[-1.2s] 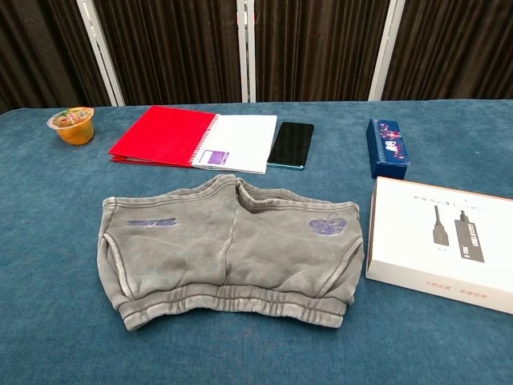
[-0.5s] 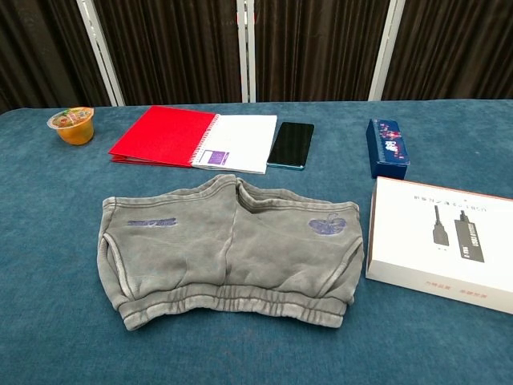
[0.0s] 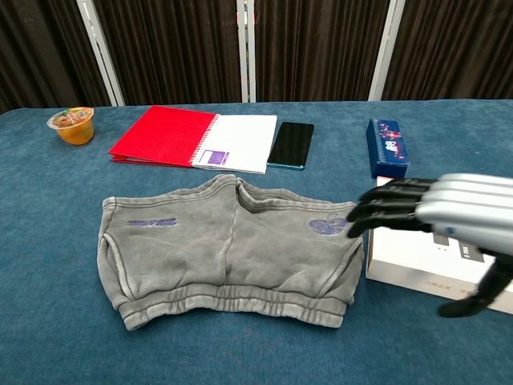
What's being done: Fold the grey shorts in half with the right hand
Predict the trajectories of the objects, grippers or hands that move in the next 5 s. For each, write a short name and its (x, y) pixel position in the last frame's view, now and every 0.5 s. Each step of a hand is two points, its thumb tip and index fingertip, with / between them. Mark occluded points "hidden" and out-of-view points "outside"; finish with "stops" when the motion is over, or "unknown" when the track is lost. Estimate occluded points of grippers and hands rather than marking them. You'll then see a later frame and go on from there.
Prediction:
grey shorts: (229, 253) (229, 253) (226, 251) (234, 253) (281, 275) (296, 296) (260, 296) (245, 292) (234, 291) (228, 293) (227, 294)
white USB adapter box: (459, 245) (459, 245) (459, 245) (459, 245) (465, 245) (479, 249) stops
silver and black five-fingered robot hand: (441, 311)/(350, 234) (382, 317)/(298, 263) (355, 299)/(294, 263) (350, 281)/(312, 262) (411, 286)/(376, 275) (409, 298)/(376, 295) (296, 288)/(268, 293) (216, 281)/(190, 290) (180, 300)/(154, 311) (198, 293)/(102, 297) (261, 236)/(141, 217)

